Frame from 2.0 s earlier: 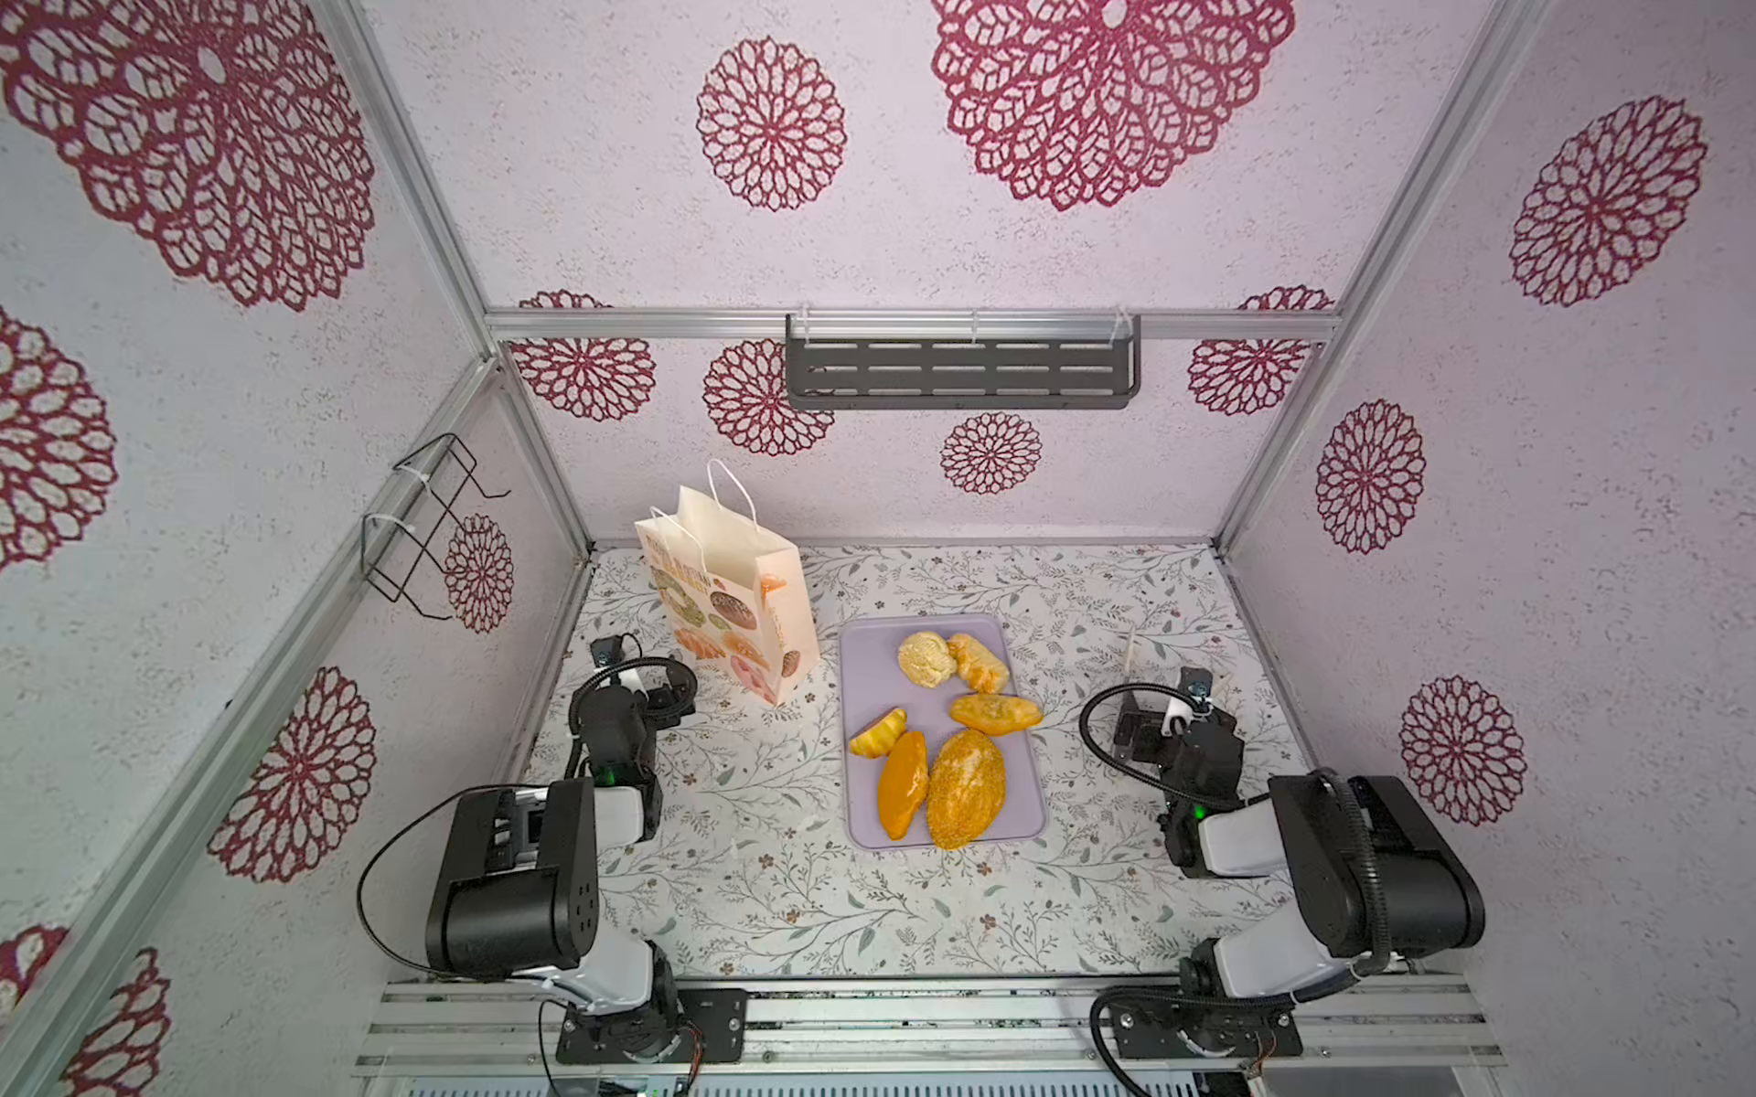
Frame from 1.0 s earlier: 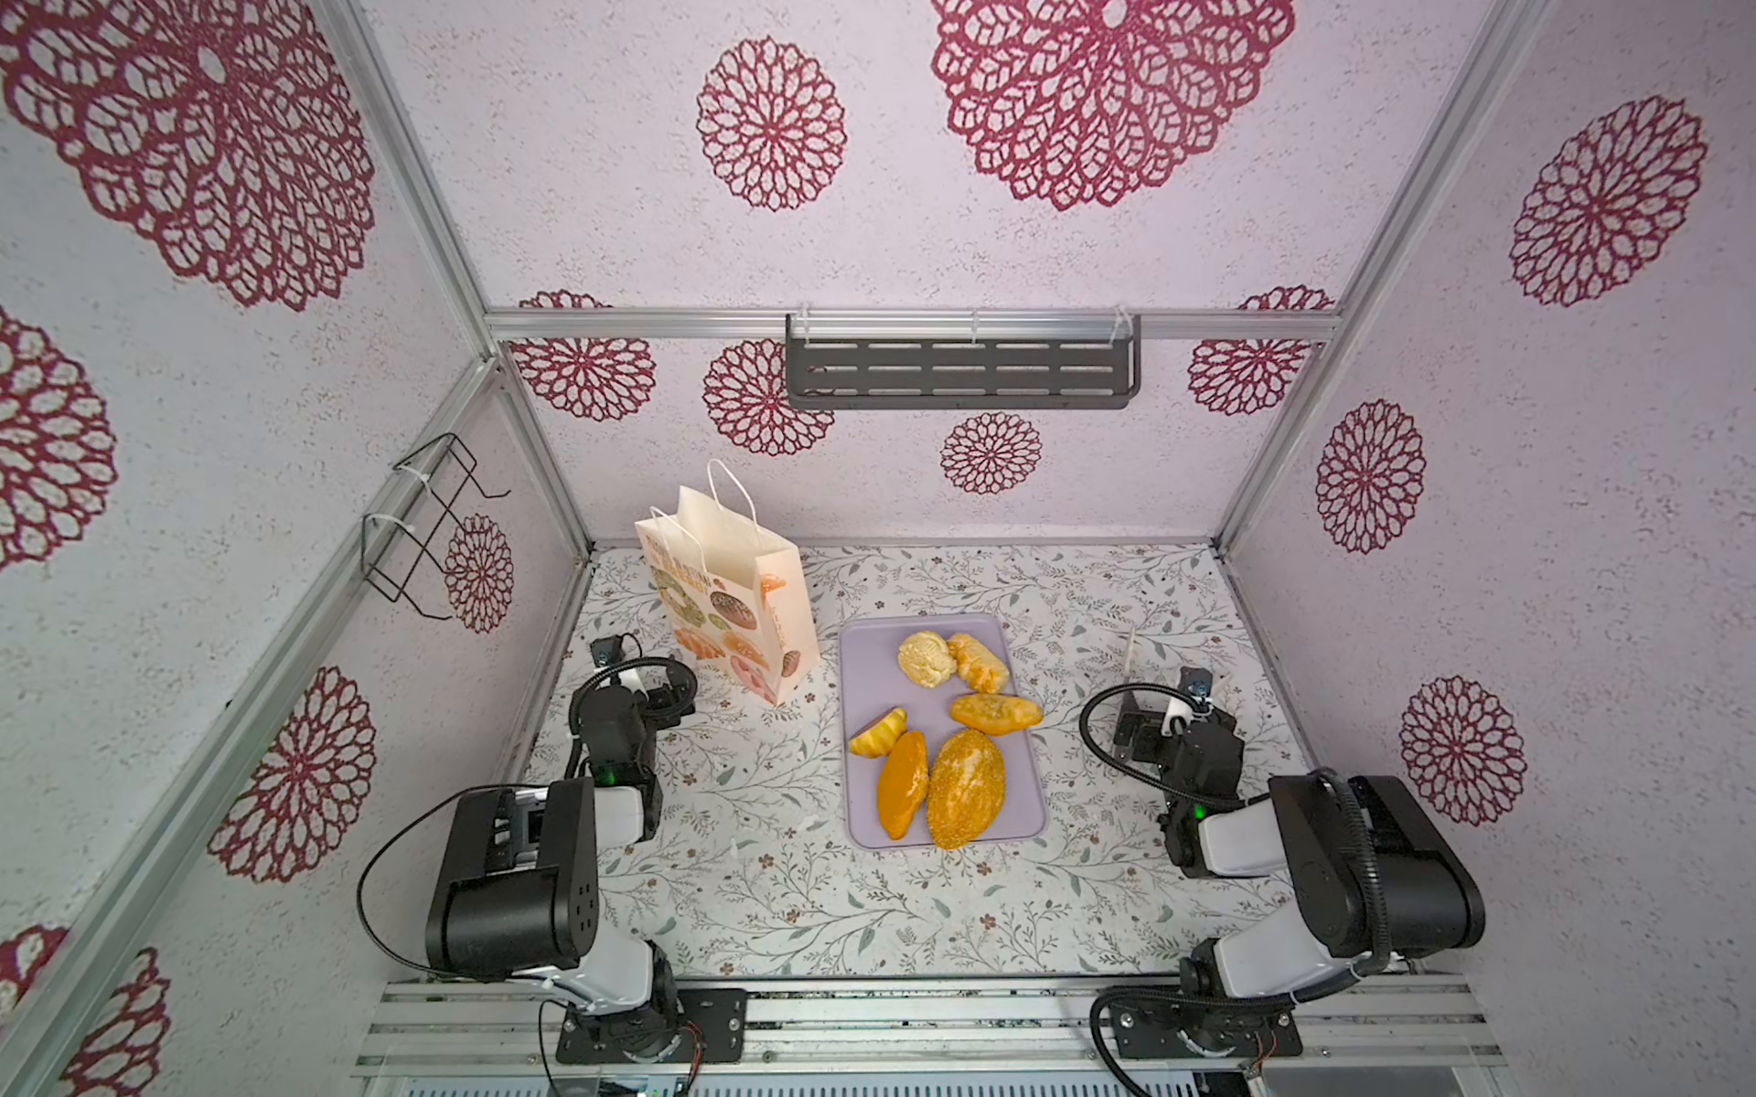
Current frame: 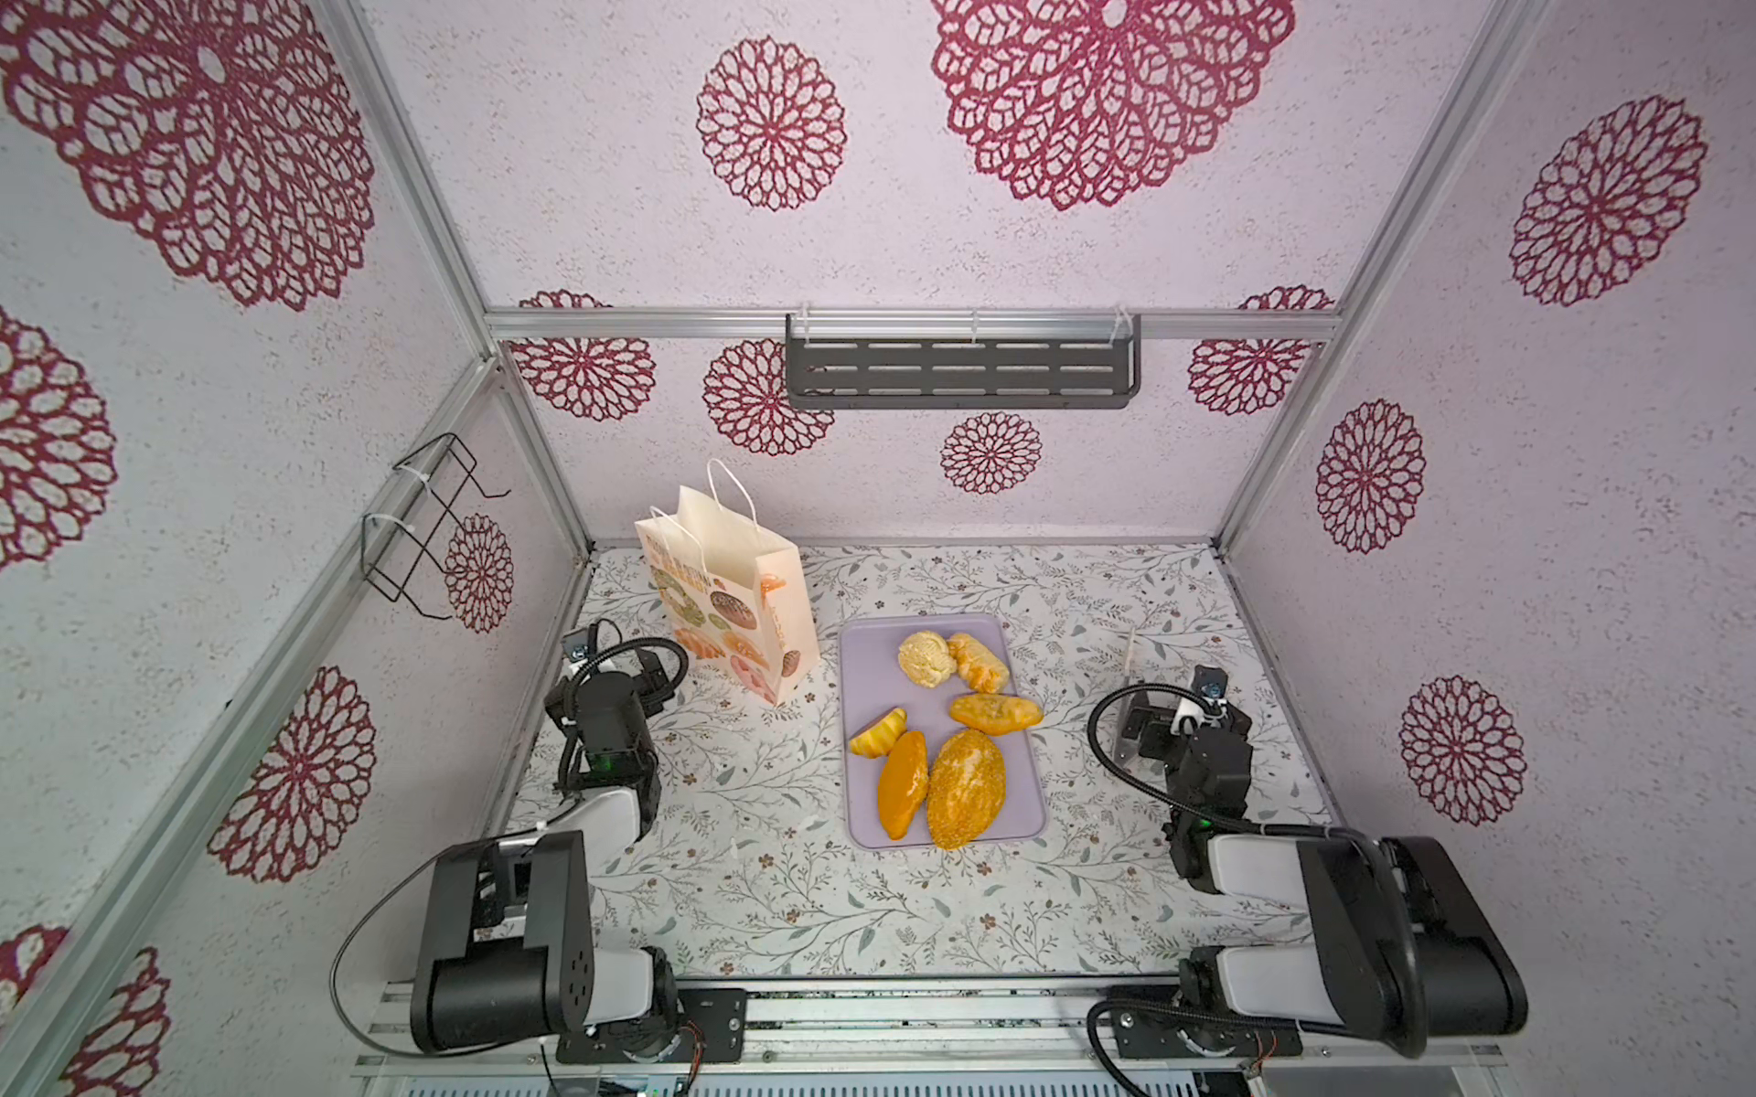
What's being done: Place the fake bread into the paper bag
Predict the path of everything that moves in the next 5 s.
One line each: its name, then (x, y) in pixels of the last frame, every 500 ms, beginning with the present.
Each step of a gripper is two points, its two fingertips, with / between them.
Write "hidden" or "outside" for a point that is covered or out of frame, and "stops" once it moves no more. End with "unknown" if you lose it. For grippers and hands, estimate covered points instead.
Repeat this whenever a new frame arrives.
printed paper bag: (730, 595) (730, 595) (730, 595) (730, 595) (730, 595) (730, 595) (730, 595) (730, 595) (730, 600) (743, 611) (759, 637)
left gripper: (606, 661)/(656, 661) (593, 614)/(640, 613) (618, 597)/(660, 602) (647, 572)/(684, 584) (678, 534)/(709, 552) (690, 532)/(720, 553) (706, 539)/(734, 559) (711, 553)/(730, 567) (711, 562)/(722, 570) (711, 572)/(722, 581) (713, 599)/(724, 607)

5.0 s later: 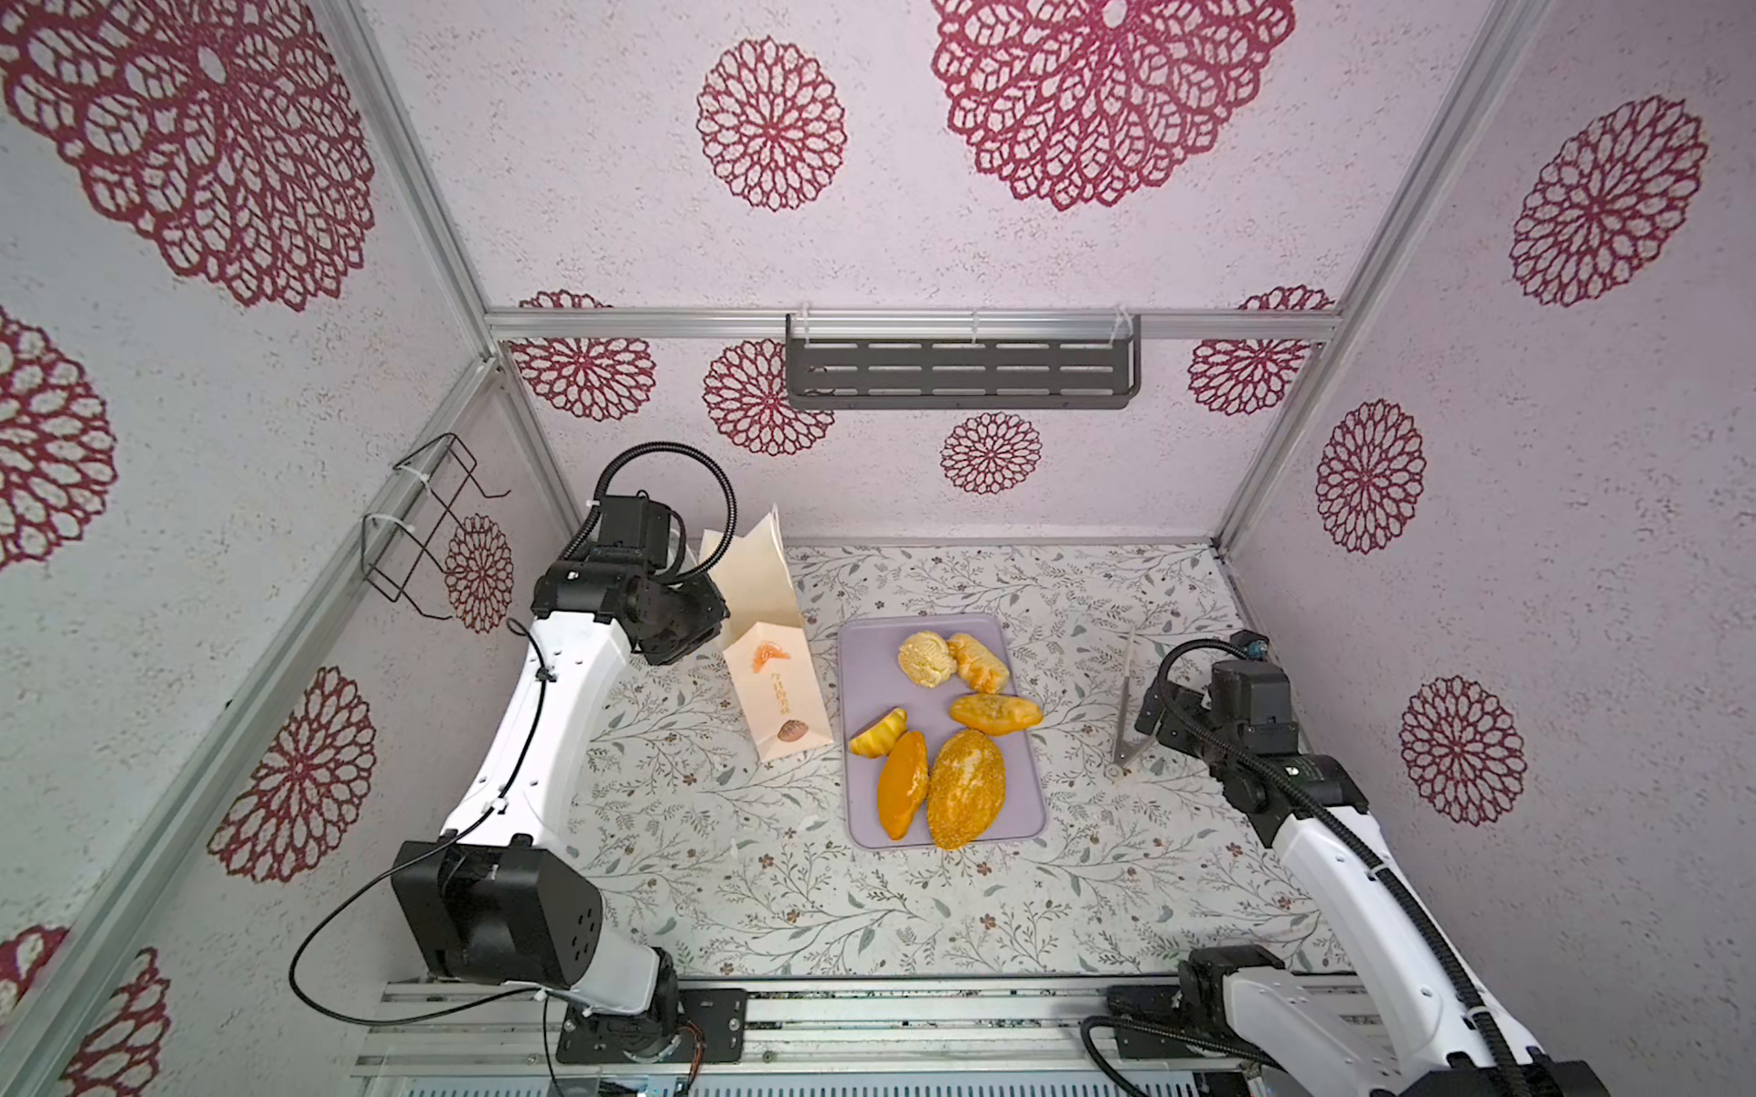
printed paper bag: (760, 639) (768, 653) (771, 669) (769, 681) (763, 686) (757, 683) (760, 686) (763, 686) (745, 678) (700, 673) (679, 673)
left gripper: (713, 601)/(724, 609) (713, 623)/(724, 631) (711, 631)/(722, 639) (707, 639)/(718, 649) (699, 642)/(711, 659) (705, 620)/(724, 653) (661, 570)/(680, 606) (672, 562)/(686, 592) (664, 558)/(678, 585) (665, 557)/(675, 573) (674, 557)/(682, 568)
right gripper: (1139, 708)/(1182, 708) (1139, 708)/(1182, 708) (1144, 705)/(1188, 705) (1144, 705)/(1188, 705) (1144, 705)/(1188, 705) (1144, 705)/(1188, 705) (1144, 705)/(1188, 705) (1141, 716)/(1185, 716) (1135, 730)/(1176, 731) (1123, 735)/(1162, 739) (1110, 727)/(1151, 736)

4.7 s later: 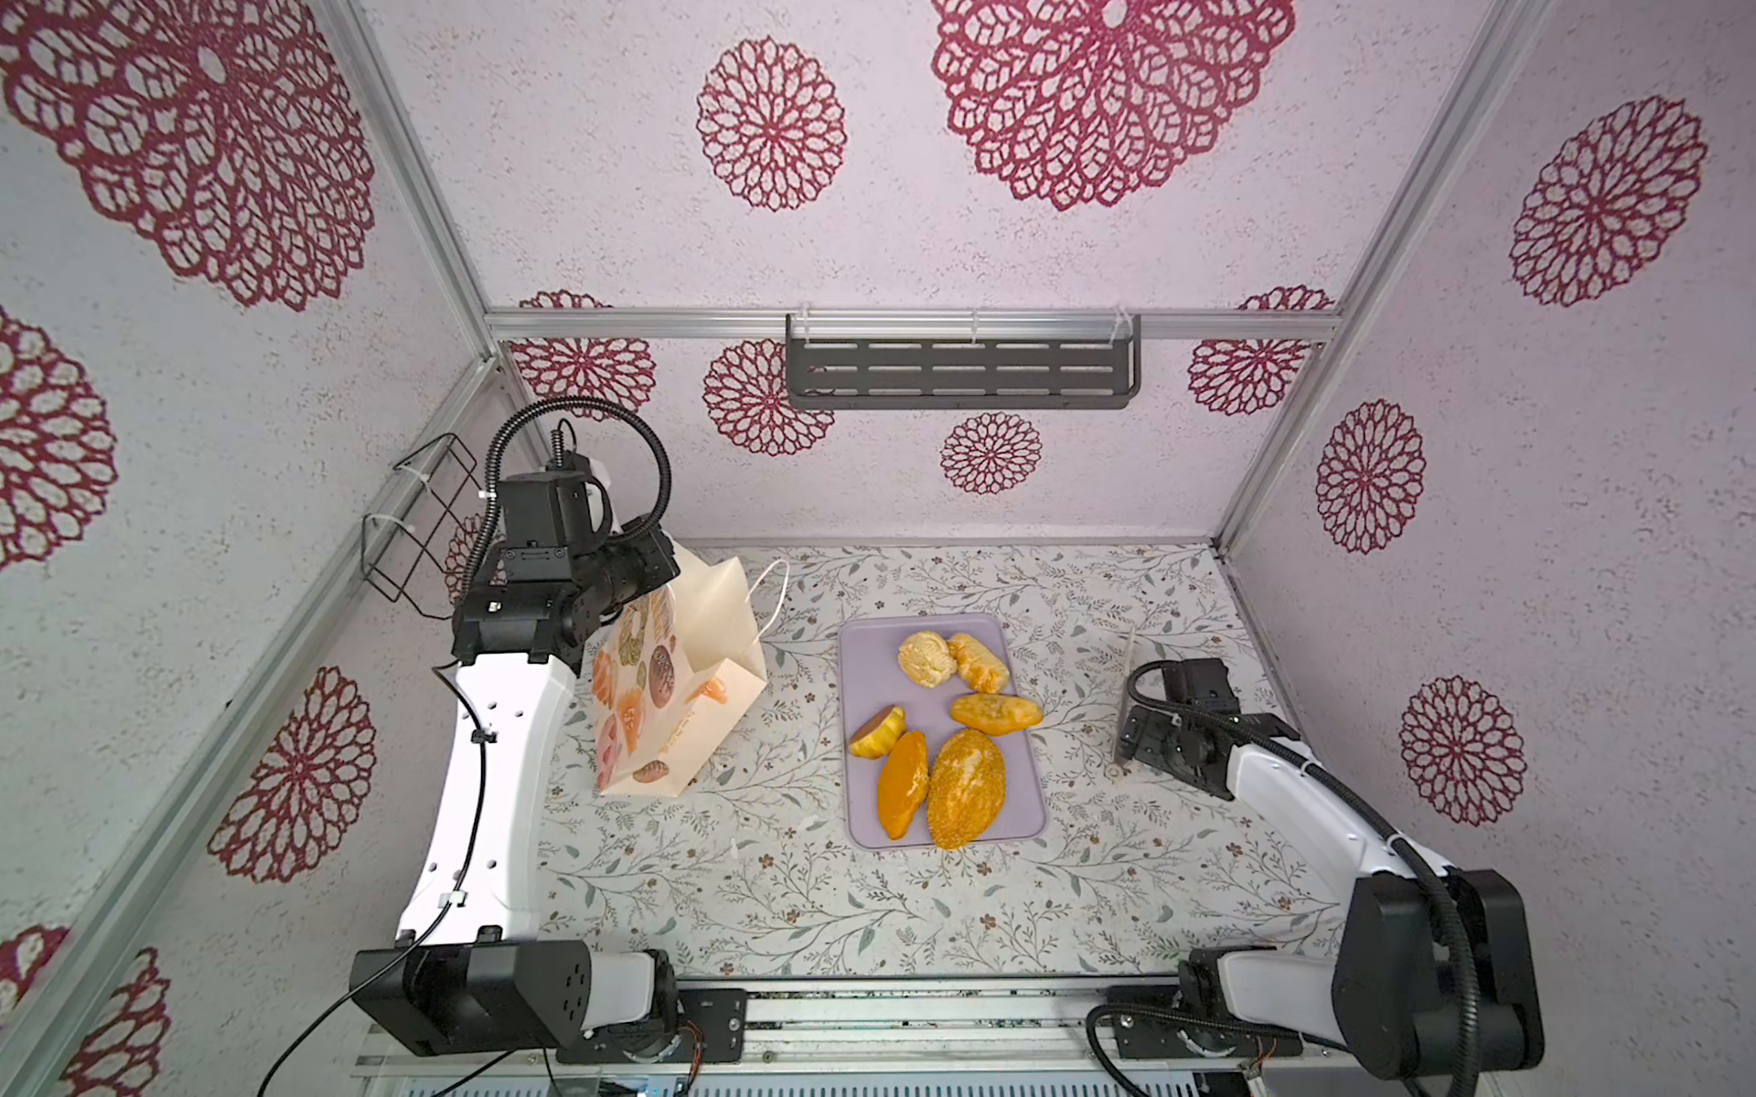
printed paper bag: (675, 672) (682, 674) (696, 675) (704, 675) (727, 658) (749, 637) (728, 629) (718, 633) (731, 642) (744, 651) (751, 653)
white-tipped tongs: (1136, 702) (1136, 702) (1136, 702) (1136, 702) (1142, 691) (1142, 678) (1109, 681) (1065, 684) (1023, 681) (982, 678) (968, 681)
left gripper: (667, 557)/(675, 568) (678, 557)/(686, 568) (680, 557)/(689, 568) (680, 557)/(689, 568) (682, 553)/(690, 564) (683, 546)/(691, 557) (678, 543)/(686, 554) (682, 546)/(690, 557) (694, 551)/(700, 562) (705, 556)/(711, 567) (711, 555)/(717, 566)
right gripper: (1117, 735)/(1155, 740) (1105, 721)/(1148, 734) (1101, 717)/(1145, 732) (1104, 717)/(1139, 731) (1116, 709)/(1144, 718) (1121, 699)/(1148, 702) (1096, 706)/(1124, 700) (1060, 710)/(1086, 698) (1026, 704)/(1049, 691) (992, 698)/(1012, 684) (977, 700)/(998, 686)

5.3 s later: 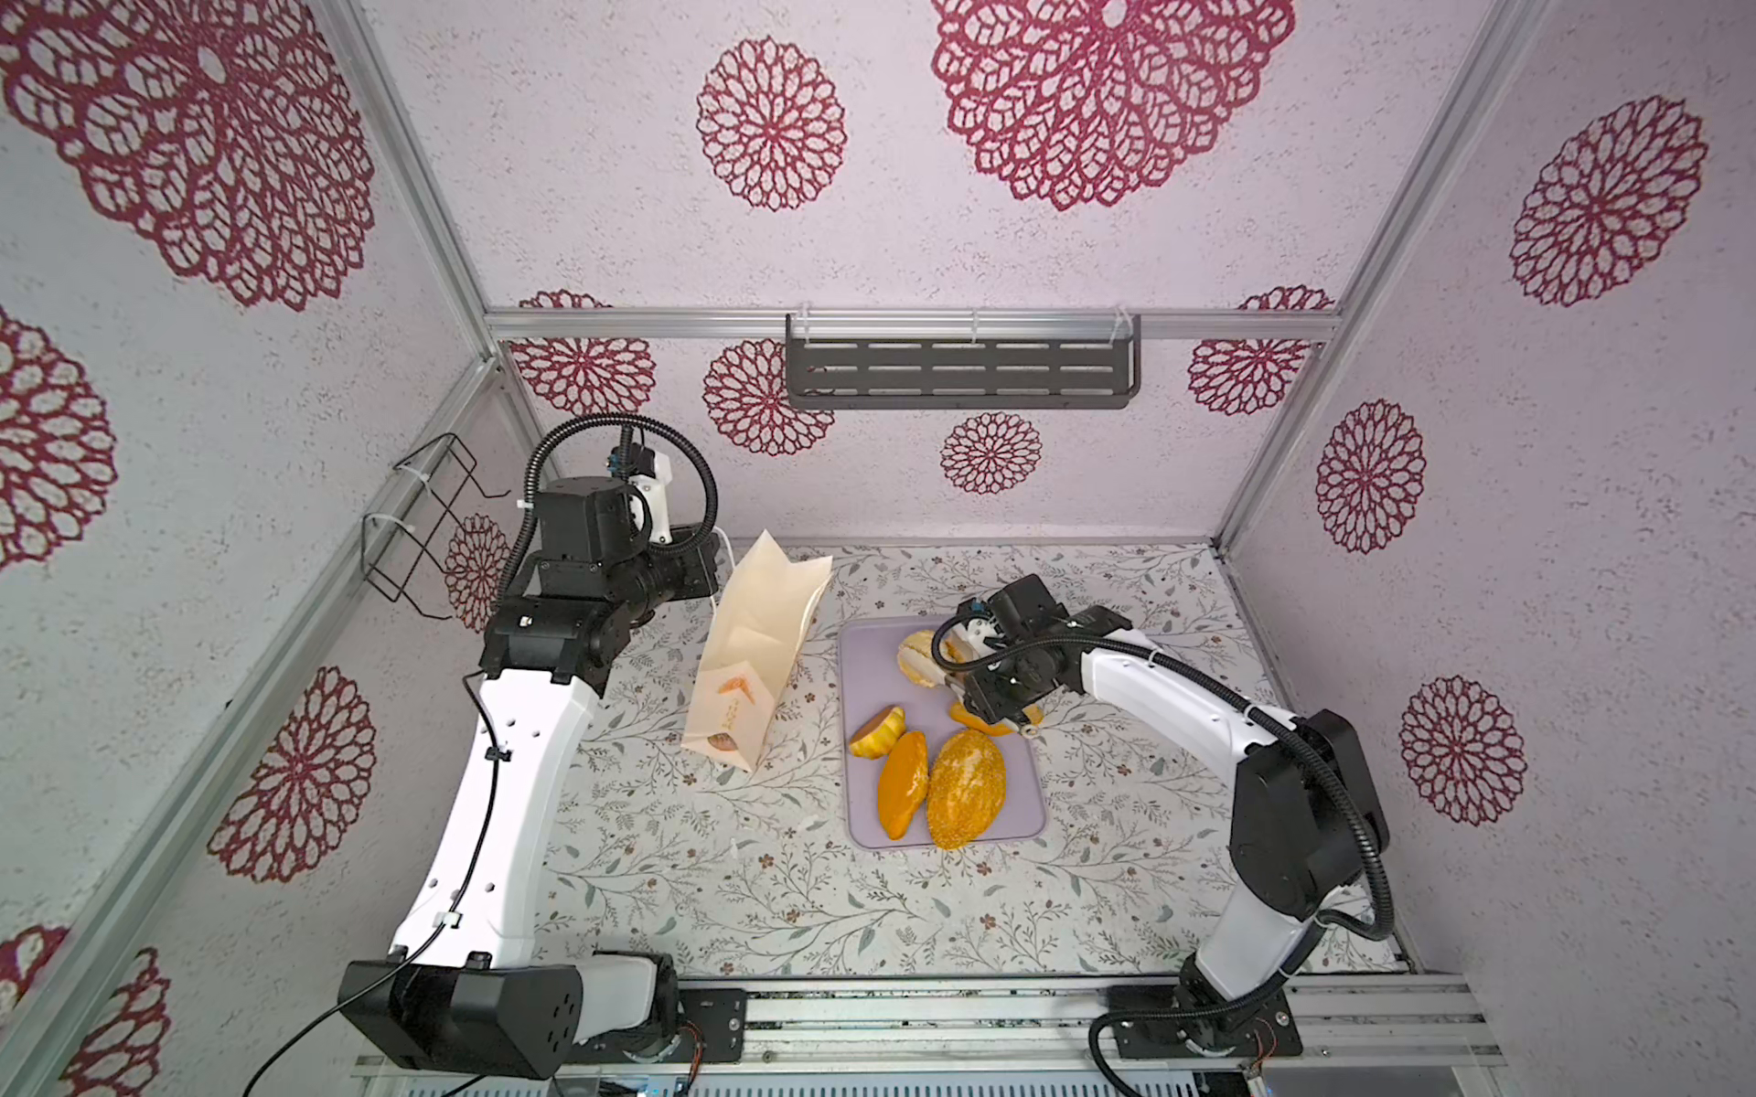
white-tipped tongs: (963, 683) (966, 686) (963, 683) (962, 678) (961, 677) (963, 682) (963, 676) (965, 648) (972, 589) (954, 579) (930, 583)
pale round bun: (922, 658) (919, 658) (919, 658) (919, 658) (919, 658) (919, 656) (915, 649) (912, 608) (915, 536) (894, 521) (867, 521)
left gripper: (713, 554)/(719, 565) (716, 557)/(722, 568) (716, 559)/(722, 570) (716, 559)/(722, 570) (716, 559)/(722, 570) (716, 559)/(722, 570) (718, 559)/(724, 570) (726, 557)/(731, 568) (738, 555)/(744, 566) (758, 552)/(764, 563) (780, 549)/(786, 560)
right gripper: (971, 702)/(993, 688) (971, 705)/(993, 691) (969, 702)/(991, 688) (967, 696)/(989, 682) (967, 693)/(988, 680) (968, 698)/(988, 687) (969, 695)/(988, 684) (971, 674)/(990, 663) (980, 623)/(999, 612) (964, 617)/(983, 606) (940, 624)/(959, 613)

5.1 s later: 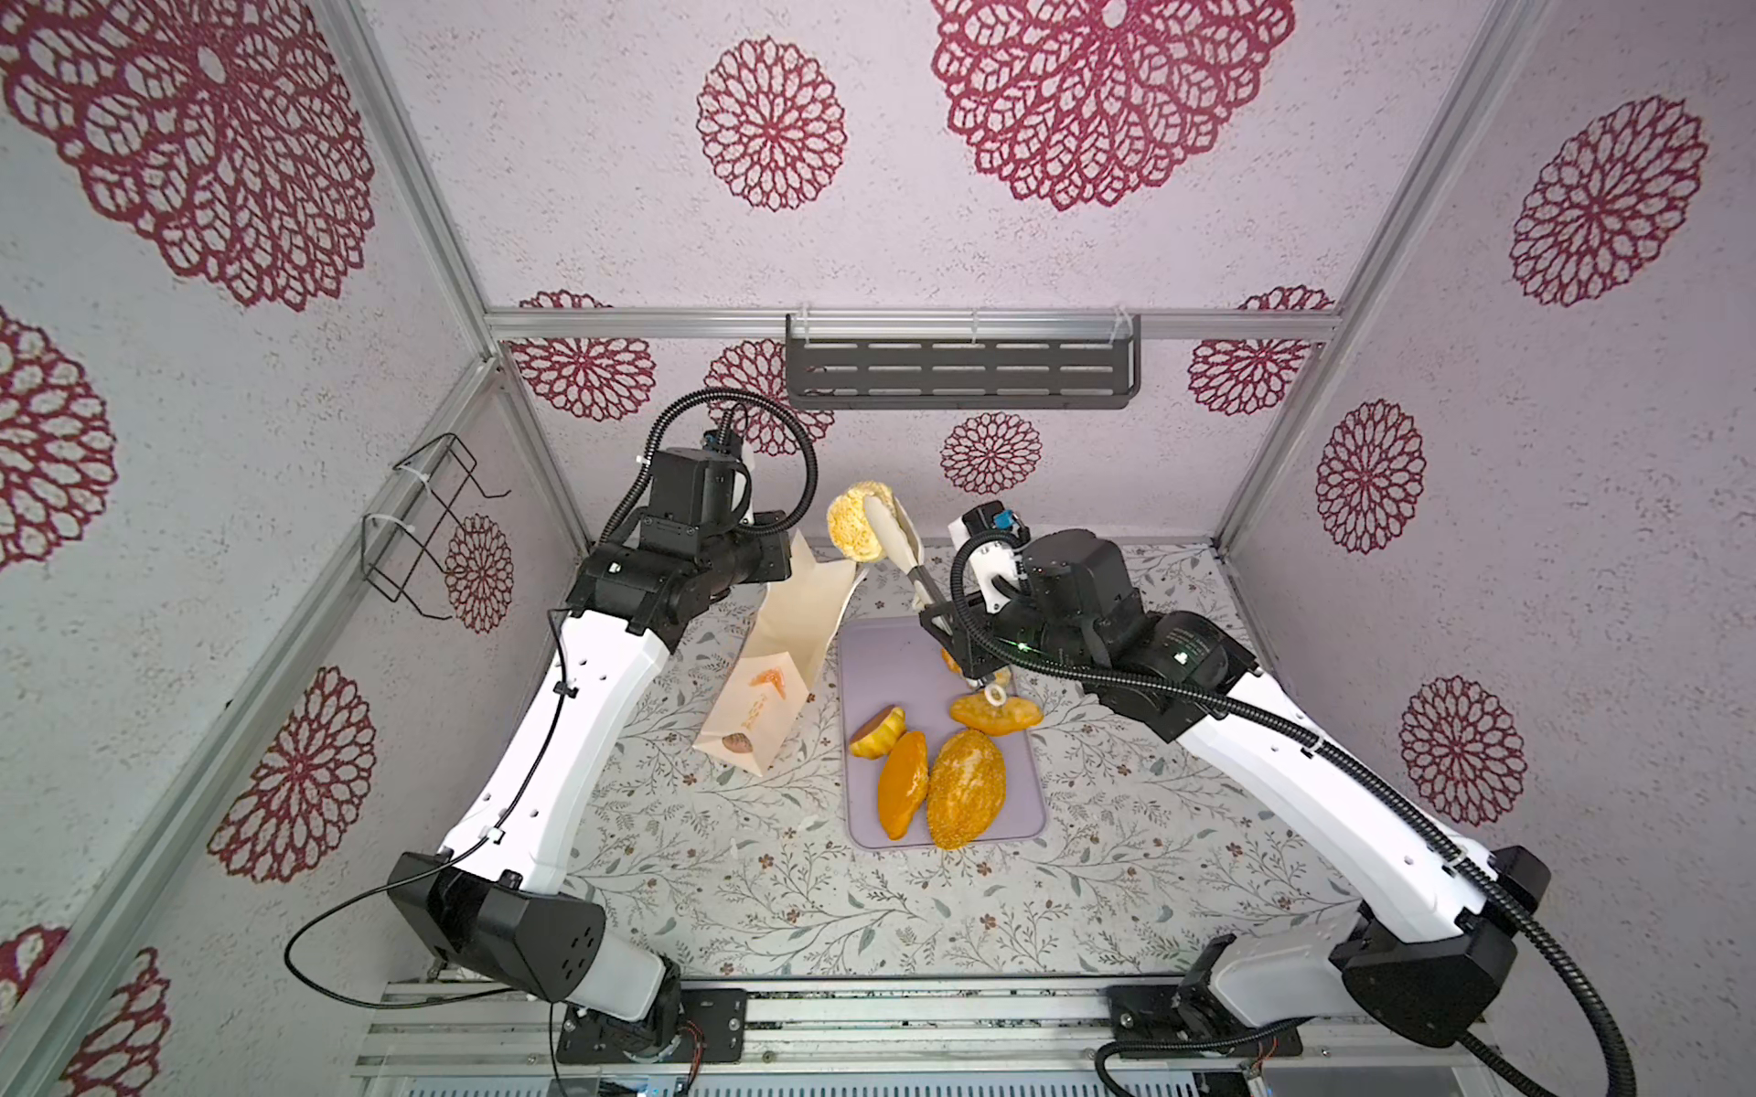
printed paper bag: (779, 653) (778, 651) (787, 651) (801, 650) (795, 648) (789, 650) (789, 648) (779, 647) (759, 655) (746, 669) (749, 676)
white-tipped tongs: (925, 584) (909, 621) (888, 649) (875, 671) (868, 681) (856, 678) (899, 644) (966, 634) (1008, 678) (1014, 730) (1025, 755)
pale round bun: (861, 521) (845, 559) (831, 593) (816, 618) hidden hidden hidden hidden hidden hidden hidden
left gripper: (785, 548)/(790, 559) (789, 548)/(794, 559) (792, 548)/(797, 559) (789, 546)/(794, 557) (784, 545)/(789, 556) (782, 548)/(788, 559) (773, 544)/(778, 555) (760, 540)/(766, 551) (750, 546)/(757, 556) (742, 557)/(750, 566) (759, 565)/(767, 573)
right gripper: (936, 625)/(955, 614) (915, 659)/(935, 648) (895, 688)/(916, 677) (882, 705)/(904, 693) (877, 713)/(899, 698) (869, 713)/(893, 697) (908, 690)/(934, 676) (970, 686)/(997, 676) (1010, 726)/(1037, 717) (1017, 770)/(1042, 759) (1025, 793)/(1051, 783)

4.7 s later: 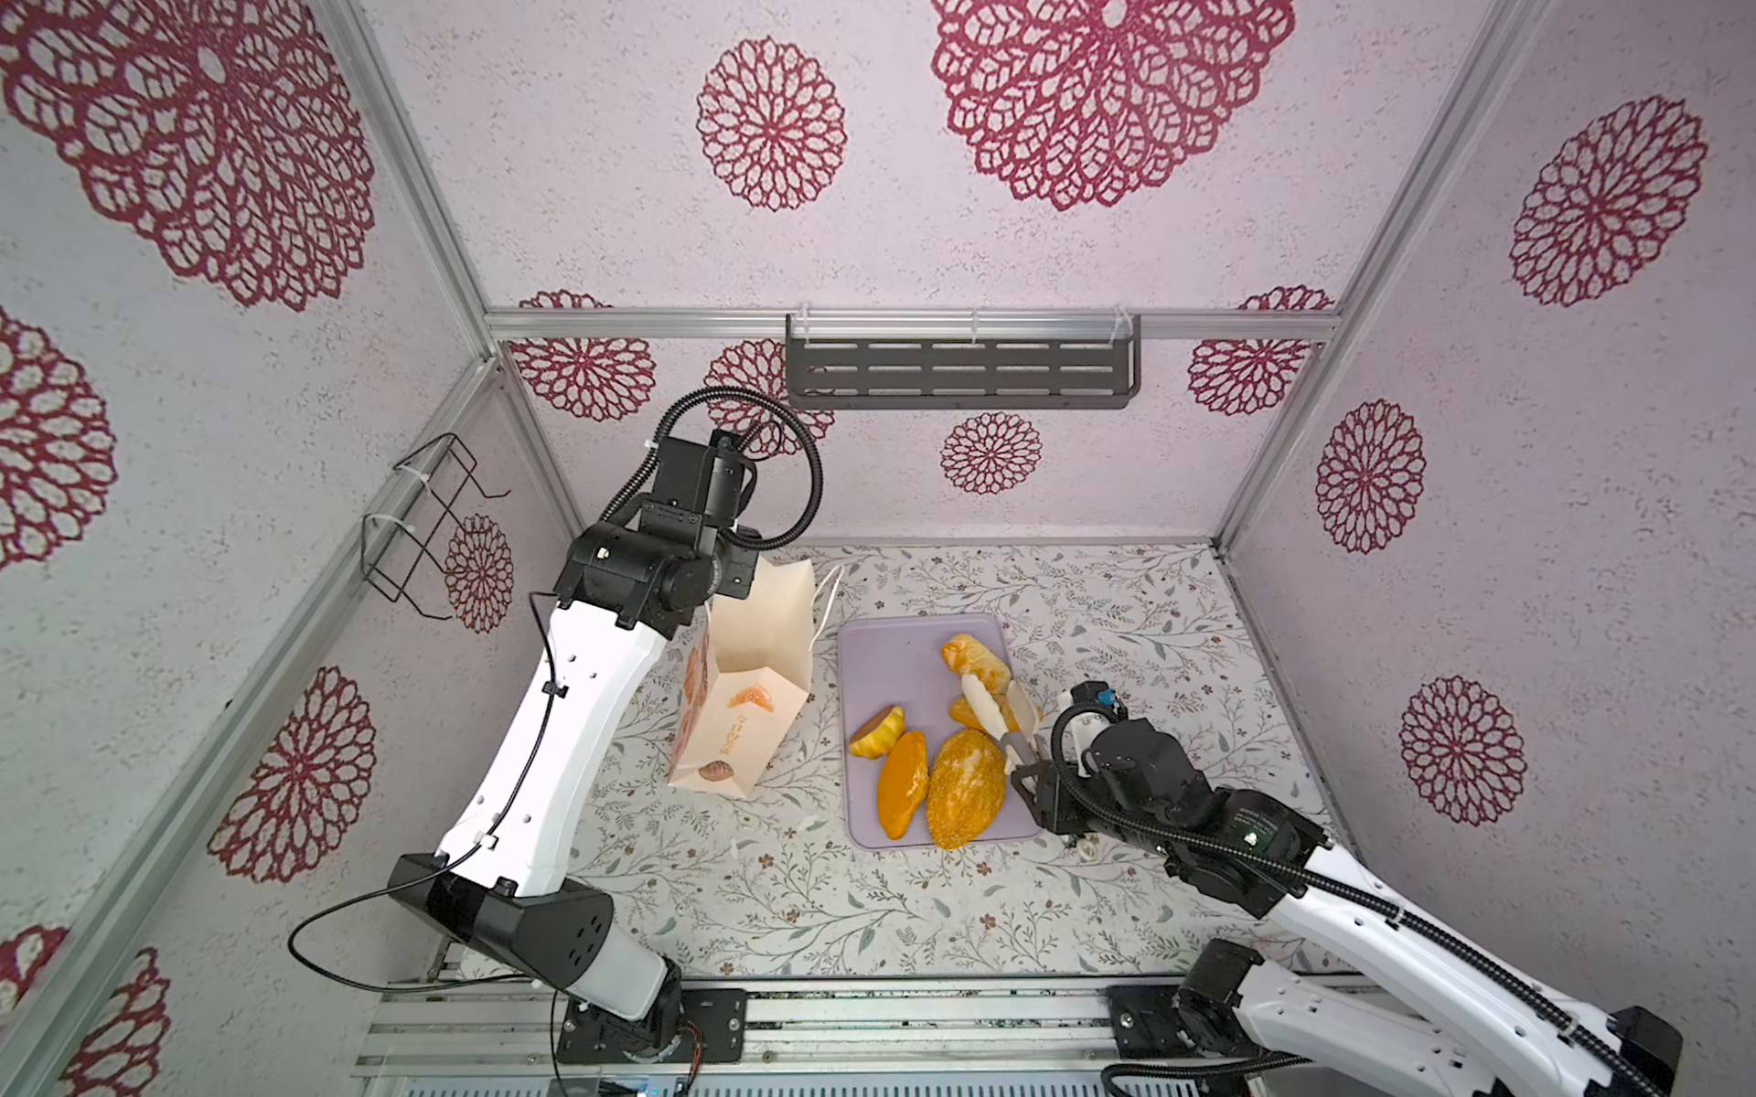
white-tipped tongs: (1018, 746) (1030, 762) (1036, 784) (1039, 808) (1028, 819) (1011, 818) (1004, 819) (1008, 822) (1014, 823) (1020, 818) (1027, 800)
left gripper: (746, 562)/(755, 570) (768, 566)/(776, 574) (786, 568)/(795, 576) (798, 568)/(806, 576) stops
right gripper: (1021, 784)/(1045, 773) (1029, 798)/(1055, 789) (1033, 817)/(1061, 807) (1034, 839)/(1062, 828) (1023, 849)/(1050, 836) (1007, 849)/(1034, 835) (1001, 849)/(1029, 835) (1006, 852)/(1031, 839) (1011, 853)/(1034, 839) (1019, 846)/(1039, 835) (1025, 827)/(1045, 817)

